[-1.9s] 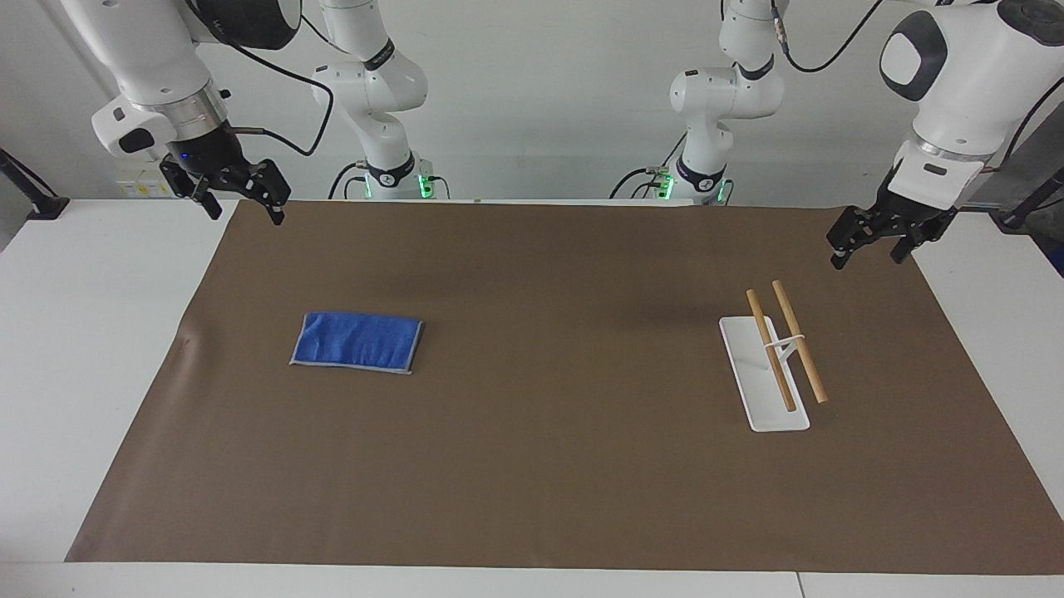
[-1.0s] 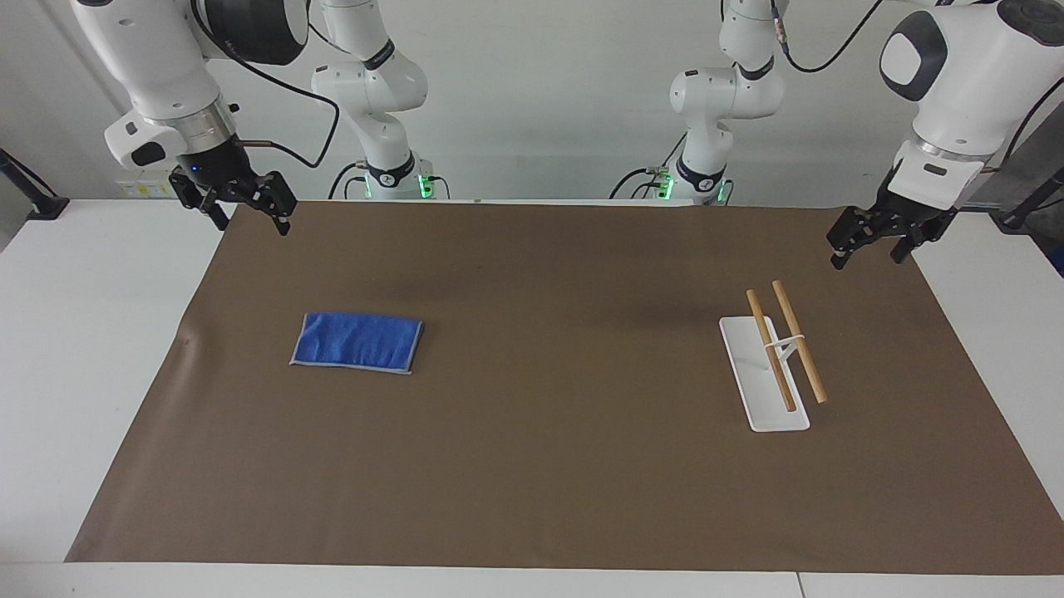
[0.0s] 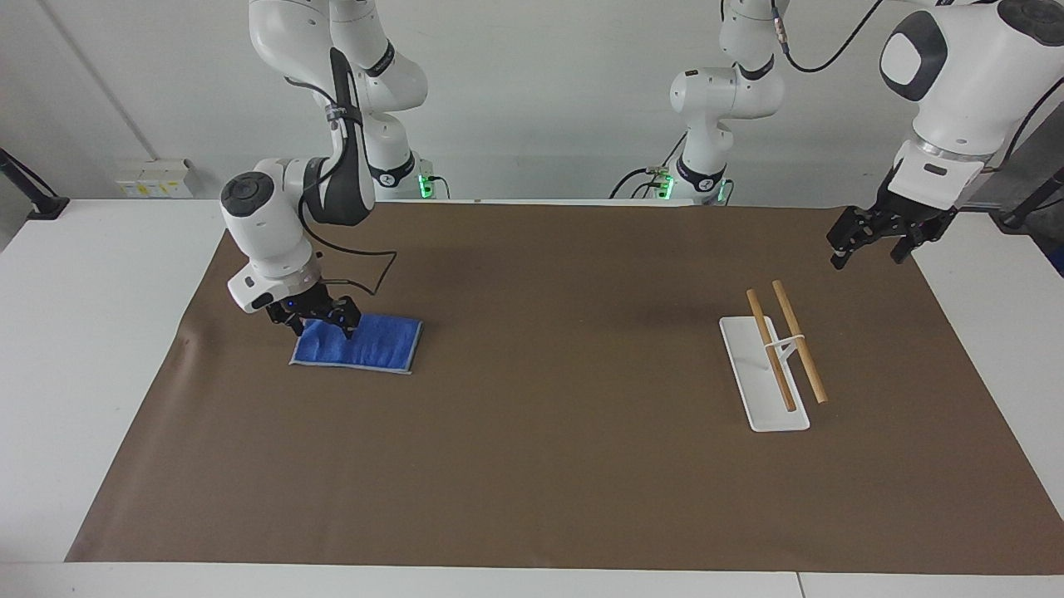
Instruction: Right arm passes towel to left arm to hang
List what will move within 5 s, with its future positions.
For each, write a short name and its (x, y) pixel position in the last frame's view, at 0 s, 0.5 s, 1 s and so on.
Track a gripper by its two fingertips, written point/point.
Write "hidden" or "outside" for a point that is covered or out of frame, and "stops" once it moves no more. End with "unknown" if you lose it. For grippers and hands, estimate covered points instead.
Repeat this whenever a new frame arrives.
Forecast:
blue towel: (357, 342) (358, 343) (360, 346) (367, 351) (391, 360) (448, 352) (520, 342) (583, 324) (609, 308) (627, 298) (634, 293)
robot's left gripper: (840, 264)/(896, 258) (840, 264)/(896, 258) (840, 264)/(896, 258) (840, 264)/(896, 258) (840, 264)/(896, 258) (840, 264)/(896, 258) (840, 264)/(896, 258) (838, 264)/(893, 258) (800, 260)/(843, 252) (729, 289)/(738, 268) (706, 304)/(698, 278)
robot's right gripper: (303, 334)/(349, 336) (319, 344)/(363, 347) (333, 349)/(360, 350) (346, 350)/(347, 350) (372, 348)/(373, 348) (428, 343)/(430, 343) (501, 333)/(502, 332) (569, 314)/(570, 314) (590, 301)/(591, 301) (611, 290)/(612, 290) (616, 287)/(616, 287)

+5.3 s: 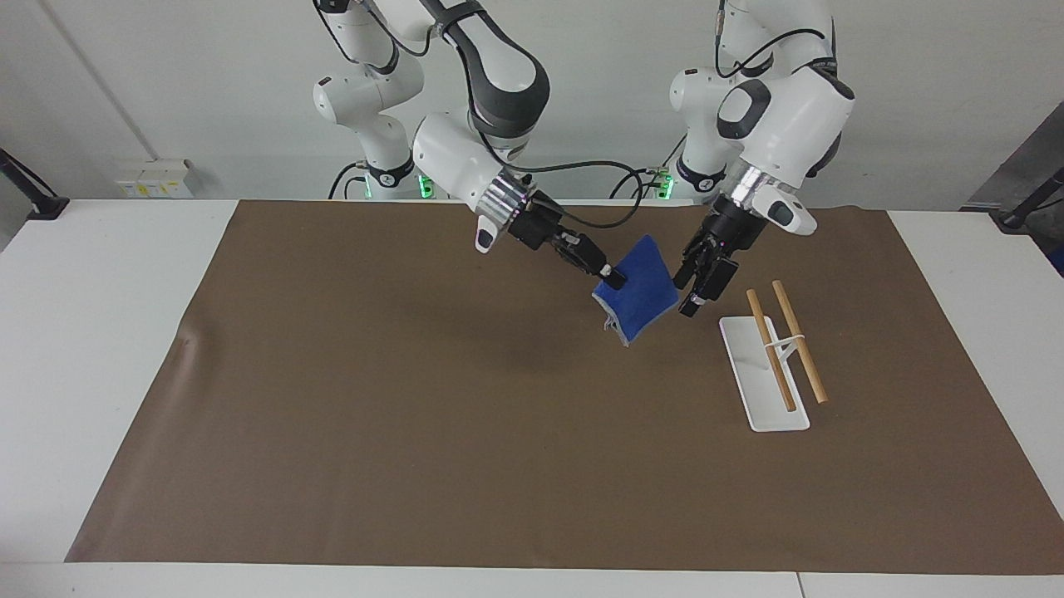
blue towel: (637, 291) (647, 286) (647, 286) (653, 294) (690, 325) (747, 343) (785, 353) (796, 354) (808, 354) (792, 356) (786, 357)
robot's left gripper: (687, 313)/(678, 288) (682, 323)/(672, 302) (678, 321)/(676, 317) (689, 324)/(689, 323) (725, 337)/(725, 336) (791, 355)/(790, 354) (831, 360)/(830, 360) (855, 361)/(854, 360) (876, 356)/(876, 356) (846, 352)/(846, 352) (832, 345)/(831, 345)
robot's right gripper: (621, 284)/(622, 284) (630, 278)/(631, 278) (630, 278)/(630, 278) (629, 279)/(630, 279) (600, 295)/(611, 291) (527, 335)/(556, 324) (476, 359)/(517, 344) (400, 368)/(448, 352) (358, 345)/(411, 336) (338, 297)/(393, 296) (329, 249)/(384, 253)

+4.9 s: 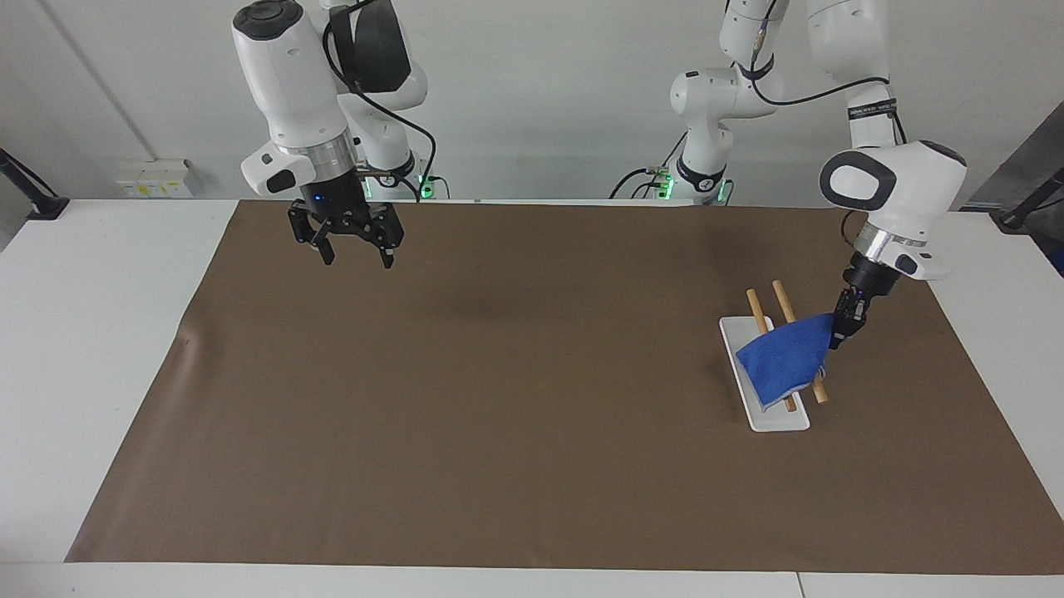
robot's left gripper: (833, 346)/(832, 345) (833, 349)/(832, 339) (855, 352)/(856, 336) (899, 342)/(913, 324) (865, 335)/(888, 318) (845, 297)/(878, 282) (844, 263)/(889, 255) (822, 263)/(877, 253) (818, 260)/(873, 251) (818, 254)/(874, 246) (815, 237)/(872, 229)
robot's right gripper: (333, 263)/(387, 266) (301, 219)/(357, 225) (269, 212)/(325, 219) (252, 212)/(310, 217) (243, 216)/(301, 222) (241, 216)/(301, 222) (242, 216)/(301, 222) (242, 216)/(301, 222) (242, 216)/(301, 222) (252, 215)/(310, 220) (252, 215)/(310, 218)

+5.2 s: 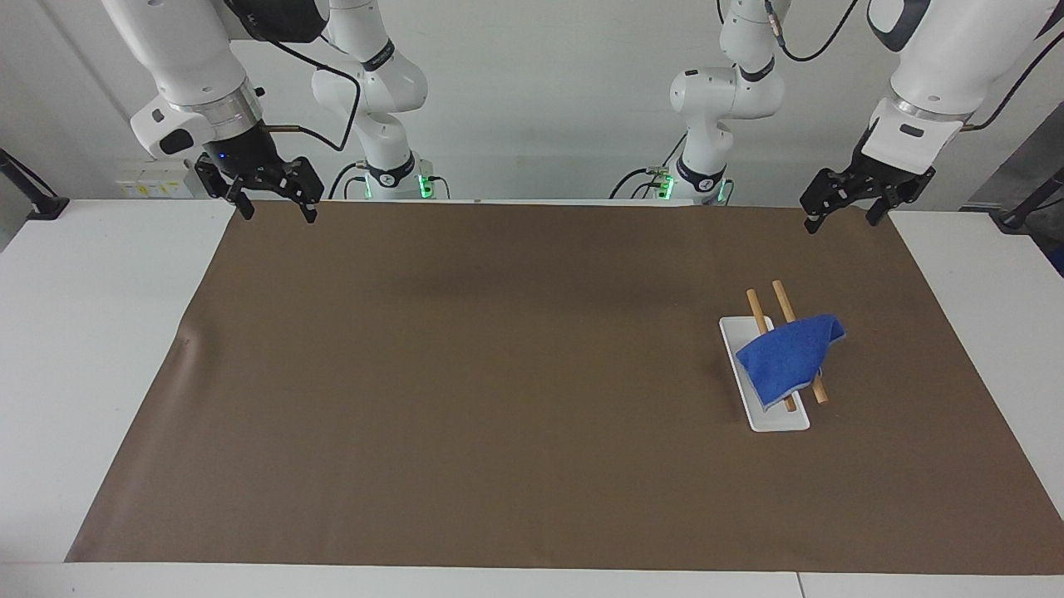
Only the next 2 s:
robot's left gripper: (814, 228)/(871, 220) (802, 235)/(857, 227) stops

